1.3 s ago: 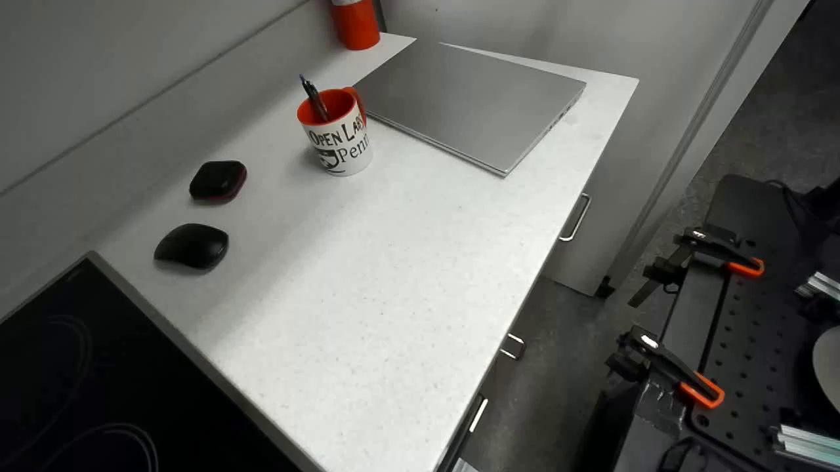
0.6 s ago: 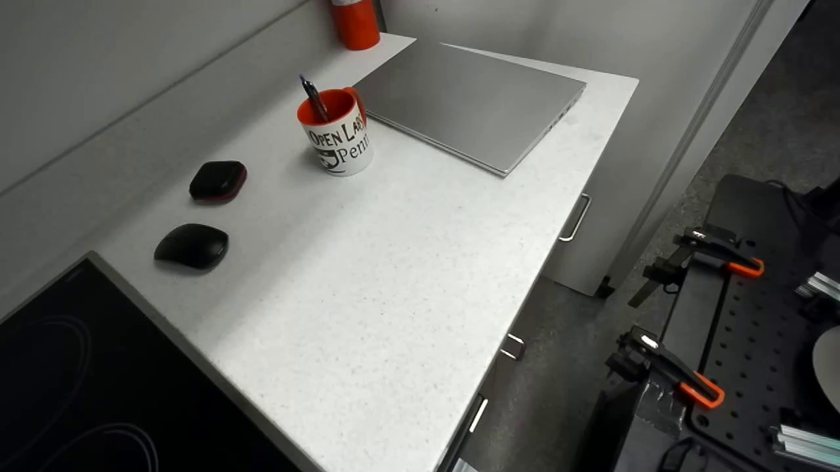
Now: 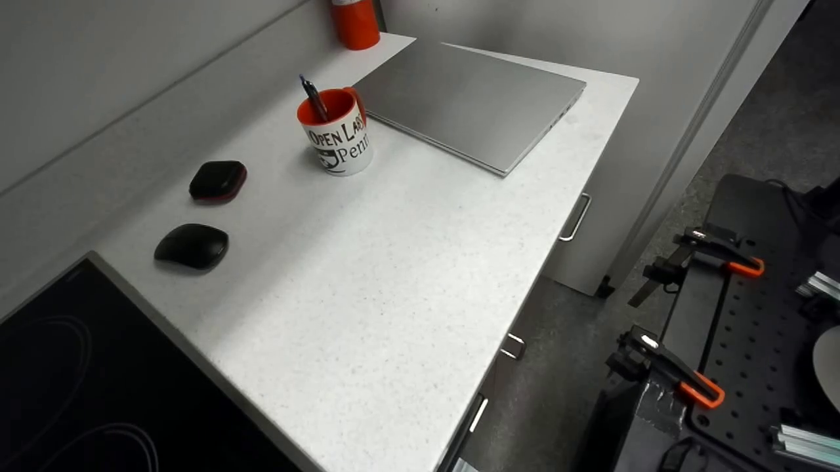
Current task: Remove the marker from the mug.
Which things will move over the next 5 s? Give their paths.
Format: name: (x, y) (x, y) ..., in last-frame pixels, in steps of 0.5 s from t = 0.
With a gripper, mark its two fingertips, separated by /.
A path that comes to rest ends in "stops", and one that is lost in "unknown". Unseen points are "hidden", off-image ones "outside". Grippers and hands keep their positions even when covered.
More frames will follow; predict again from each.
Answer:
black pen: (324, 114) (324, 114) (324, 114) (324, 114) (324, 114) (324, 114) (324, 114) (324, 114) (323, 114) (315, 96) (352, 81)
gripper: outside outside (410, 4)/(366, 17) (371, 56)/(326, 74) (365, 53)/(319, 72) (349, 67)/(304, 89) (338, 71)/(294, 94) (314, 80)/(283, 96) (305, 86)/(297, 90) (301, 70)/(293, 74) outside/(276, 1)

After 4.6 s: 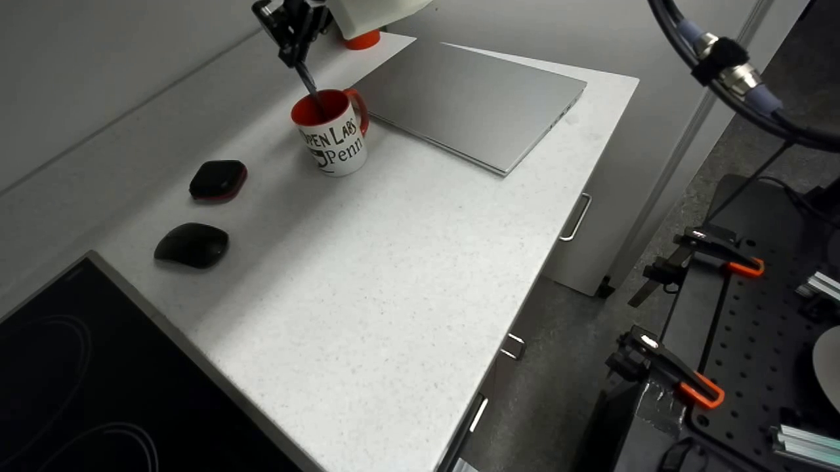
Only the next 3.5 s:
black pen: (314, 92) (362, 78) (425, 96) (460, 151) (437, 180) (416, 193) stops
gripper: (296, 58)/(288, 61) outside (406, 61)/(399, 65) (432, 126)/(426, 131) (395, 157)/(390, 163) (378, 171)/(373, 177) (376, 153)/(358, 175) (376, 133)/(345, 166)

